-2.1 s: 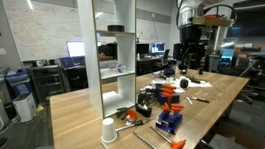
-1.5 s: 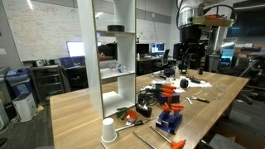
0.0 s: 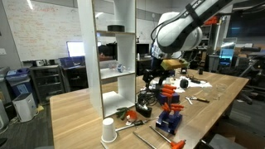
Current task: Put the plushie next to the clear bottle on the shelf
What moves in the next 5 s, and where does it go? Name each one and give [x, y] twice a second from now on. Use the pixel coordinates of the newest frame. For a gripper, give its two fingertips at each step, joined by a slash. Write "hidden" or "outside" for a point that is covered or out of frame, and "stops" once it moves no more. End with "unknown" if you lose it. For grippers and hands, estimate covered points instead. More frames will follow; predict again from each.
orange carrot plushie with green leaves: [128, 115] [128, 115] [128, 115] [127, 115] [127, 115] [124, 115] [124, 115] [124, 113] [124, 102] [125, 92] [124, 82]
gripper: [160, 84]/[148, 87] [150, 97]/[139, 101] [146, 103]/[136, 107] [142, 106]/[132, 110] [138, 109]/[128, 112] [134, 111]/[124, 114] [130, 117]/[122, 119] [127, 118]/[126, 118] [127, 111]/[127, 111] [128, 97]/[128, 97] [128, 79]/[127, 79]

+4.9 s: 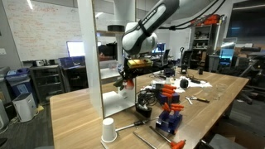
orange carrot plushie with green leaves: [125, 84] [120, 78] [114, 72] [109, 68] [107, 67] [106, 68] [106, 69] [107, 69] [108, 69] stops
gripper: [129, 84]/[128, 84] [124, 71]/[124, 71] [117, 70]/[117, 70] [111, 68]/[111, 69] [109, 67]/[109, 68] [108, 68]/[108, 69] [112, 67]/[105, 70] [114, 67]/[105, 72] [115, 65]/[105, 70] [115, 64]/[106, 69] [119, 62]/[110, 68]

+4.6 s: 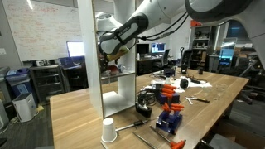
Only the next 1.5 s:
gripper: [116, 64]/[106, 69] [120, 61]/[110, 67] [123, 57]/[112, 63] [135, 51]/[122, 54]

